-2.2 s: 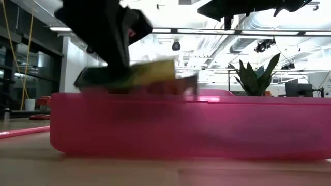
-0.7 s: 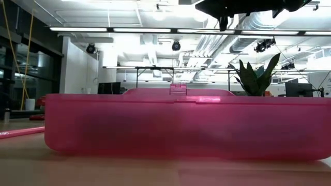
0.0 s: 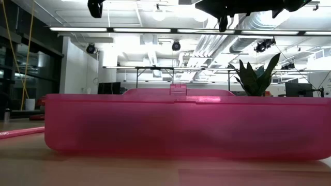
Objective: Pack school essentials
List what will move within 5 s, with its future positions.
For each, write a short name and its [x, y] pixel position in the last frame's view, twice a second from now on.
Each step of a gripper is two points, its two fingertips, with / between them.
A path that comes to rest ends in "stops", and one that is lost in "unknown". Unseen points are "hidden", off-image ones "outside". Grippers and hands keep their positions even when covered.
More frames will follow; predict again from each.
robot's right gripper: [196, 7]/[196, 7] [196, 1]/[196, 1] [203, 22]/[204, 25] [270, 99]/[277, 96] [266, 111]/[279, 110] [268, 117]/[270, 117] [270, 116]/[270, 116] [272, 121]/[272, 121] [264, 121]/[264, 121] [251, 102]/[251, 102] [245, 104]/[246, 105]

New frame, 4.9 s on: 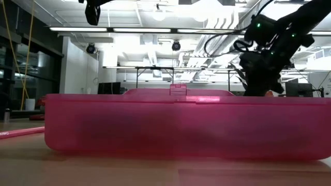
orange pencil: hidden hidden hidden hidden hidden [224, 50] [195, 7] [187, 23] [191, 74] hidden hidden
robot's right gripper: [244, 100]/[244, 100] [252, 116]/[254, 119] [257, 126]/[260, 126] [269, 129]/[270, 128] [263, 111]/[263, 111] [206, 30]/[206, 30] [193, 5]/[193, 5] [200, 30]/[200, 30] [203, 88]/[203, 88] [207, 99]/[207, 101] [210, 94]/[208, 103]

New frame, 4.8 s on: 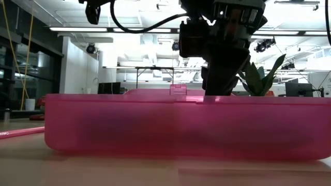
robot's left gripper: outside outside outside outside outside outside [15, 85]/[29, 71] [26, 119]/[37, 116] [35, 116]/[35, 116] [57, 54]/[57, 54] outside
robot's right gripper: [208, 98]/[208, 103] [220, 69]/[215, 78] [212, 17]/[212, 30] outside/[209, 4] outside/[209, 8] [209, 13]/[209, 15] [212, 32]/[212, 32] [213, 32]/[213, 32] [213, 32]/[213, 32] [213, 33]/[213, 33] [214, 24]/[214, 24]

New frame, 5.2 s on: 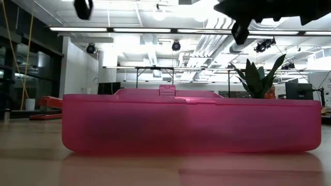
pink plastic pencil case: [190, 123] [190, 123] [190, 123] [190, 123] [190, 123] [190, 123] [190, 123] [190, 123] [190, 123] [199, 123] [201, 123]
pink jumbo pencil: hidden [128, 2] [145, 4] [154, 5] [154, 6] [175, 9] [211, 14] [210, 41] [204, 60] hidden hidden
robot's right gripper: [214, 8]/[214, 8] outside outside outside outside outside outside [191, 45]/[191, 45] [203, 72]/[203, 72] [208, 74]/[205, 77] [202, 75]/[198, 79]

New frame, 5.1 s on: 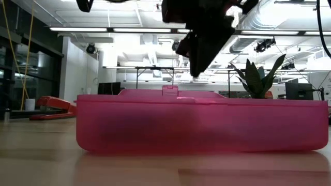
robot's left gripper: outside outside outside outside outside outside [127, 9]/outside [102, 53]/[113, 45] [103, 77]/[115, 72] [107, 94]/[120, 91] [100, 104]/[114, 104]
robot's right gripper: [202, 70]/[198, 74] [230, 31]/[227, 39] outside outside outside outside outside outside outside outside/[213, 4] [215, 1]/[214, 9]

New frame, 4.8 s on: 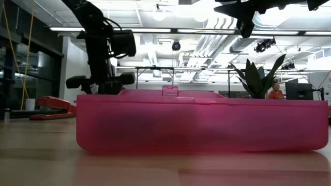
small eraser: hidden hidden hidden hidden hidden hidden hidden hidden [191, 30] [218, 69] hidden
robot's left gripper: [101, 100]/[115, 99] [98, 112]/[112, 111] [100, 113]/[111, 112] [102, 111]/[107, 111] [108, 88]/[112, 87] [137, 3]/outside outside outside [182, 7]/[182, 0] [223, 63]/[224, 58] [224, 73]/[227, 66]
robot's right gripper: [215, 1]/[214, 9] [215, 1]/[214, 9] [215, 0]/[214, 9] [215, 0]/[214, 9] [215, 0]/[214, 9] [215, 0]/[214, 9] [215, 0]/[214, 9] outside/[214, 8] outside outside/[212, 0] outside

